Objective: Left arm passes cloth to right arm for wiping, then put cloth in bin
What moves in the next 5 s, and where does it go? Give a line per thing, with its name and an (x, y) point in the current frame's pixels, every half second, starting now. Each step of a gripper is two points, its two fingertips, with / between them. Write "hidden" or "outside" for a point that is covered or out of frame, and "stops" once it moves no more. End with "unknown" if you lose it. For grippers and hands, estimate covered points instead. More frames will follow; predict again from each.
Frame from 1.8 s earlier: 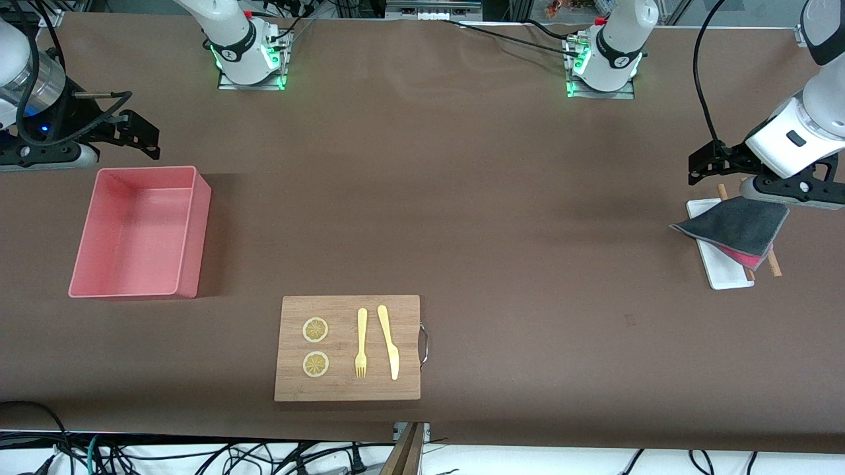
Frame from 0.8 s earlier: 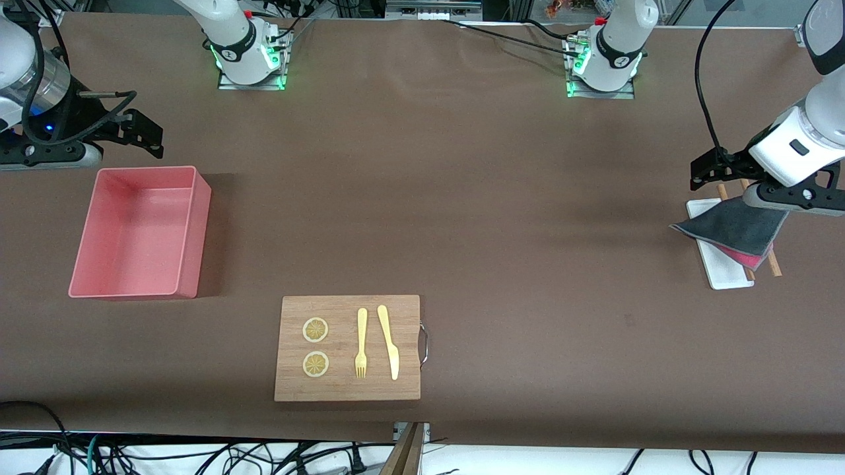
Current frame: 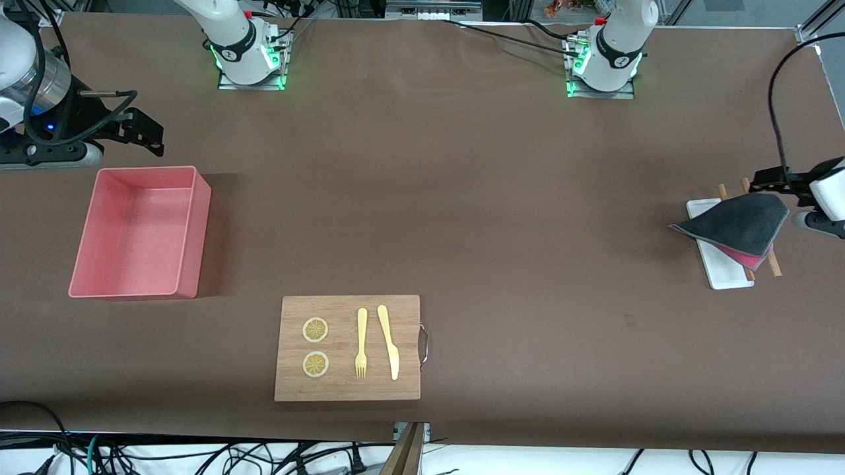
grey and pink cloth: (739, 228) (739, 228) (739, 228) (739, 228) (743, 230) (753, 238) (647, 226) (522, 202) (455, 196) (422, 194) (431, 194)
robot's left gripper: (751, 188)/(797, 200) (787, 190)/(825, 207) (781, 203)/(813, 219) (775, 212)/(784, 216) (782, 217)/(782, 217) (802, 210)/(803, 211) (695, 207)/(695, 207) (538, 166)/(538, 166) (456, 159)/(456, 160) (429, 149)/(429, 150) (431, 152)/(432, 153)
robot's right gripper: (104, 154)/(159, 152) (104, 154)/(159, 152) (104, 154)/(158, 152) (102, 154)/(157, 152) (103, 154)/(157, 152) (103, 154)/(158, 152) (117, 150)/(173, 146) (208, 125)/(258, 105) (287, 152)/(309, 105) (361, 190)/(367, 140) (394, 213)/(398, 166)

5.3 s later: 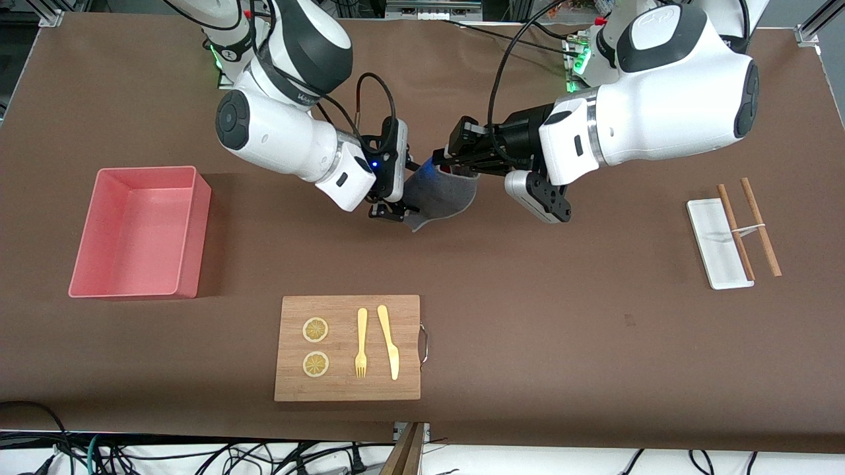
grey and pink cloth: (437, 194) (421, 202) (406, 210) (354, 222) (301, 219) (251, 210) (237, 208) (237, 220) (247, 233) (277, 240) (314, 237)
robot's left gripper: (436, 156)/(436, 156) (440, 160)/(440, 161) (444, 167)/(451, 172) (528, 201)/(566, 215) (686, 218)/(739, 233) (696, 165)/(755, 180) (683, 170)/(737, 183) stops
robot's right gripper: (415, 211)/(418, 171) (417, 198)/(417, 193) (396, 196)/(396, 195) (349, 208)/(349, 207) (278, 199)/(279, 198) (238, 187)/(239, 186) (224, 185)/(225, 185) (218, 207)/(219, 207) (232, 226)/(233, 226) (262, 242)/(263, 241) (327, 225)/(328, 225)

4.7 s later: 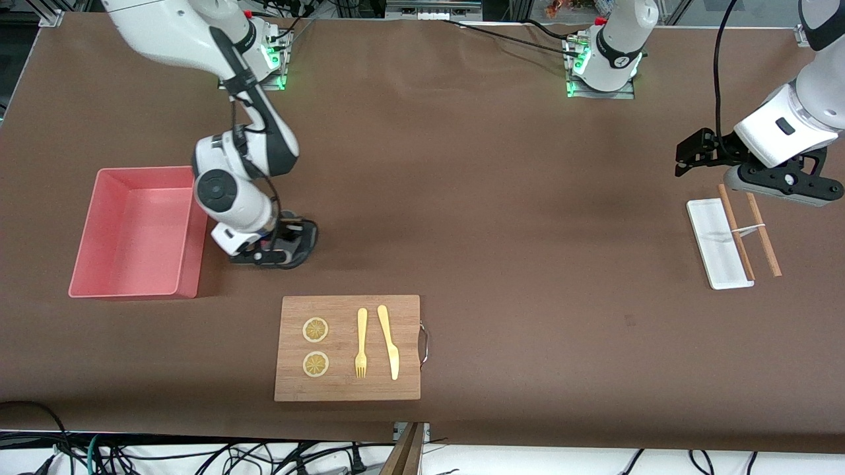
grey and pink cloth: (291, 240) (329, 235) (367, 229) (357, 237) (307, 251) (245, 258) (193, 248) (141, 237) (138, 241) (160, 251) (161, 253)
robot's right gripper: (285, 238)/(286, 238) (349, 218)/(349, 218) (376, 203)/(377, 204) (342, 222)/(343, 222) (280, 245)/(281, 245) (226, 251)/(227, 251) (186, 240)/(187, 239) (114, 226)/(115, 226) (114, 221)/(116, 221) (104, 222)/(130, 221) (92, 217)/(138, 209)

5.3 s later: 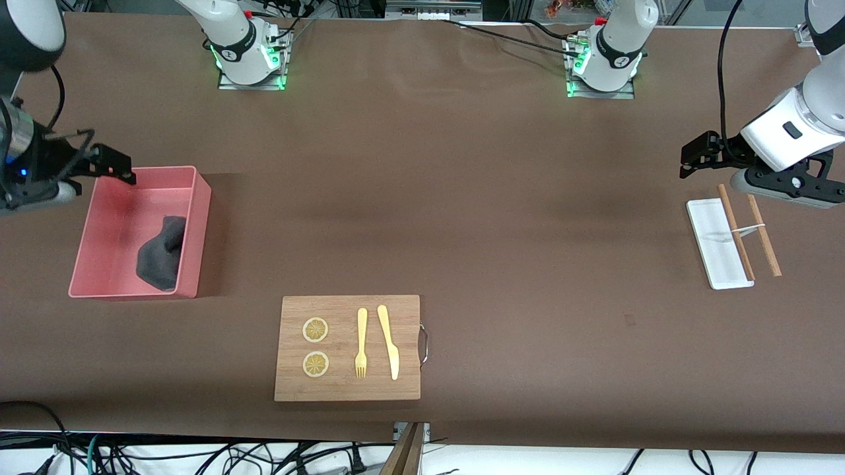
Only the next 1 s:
robot's right gripper: (83, 192)/(133, 182) (106, 165)/(156, 158) (111, 167)/(161, 160)

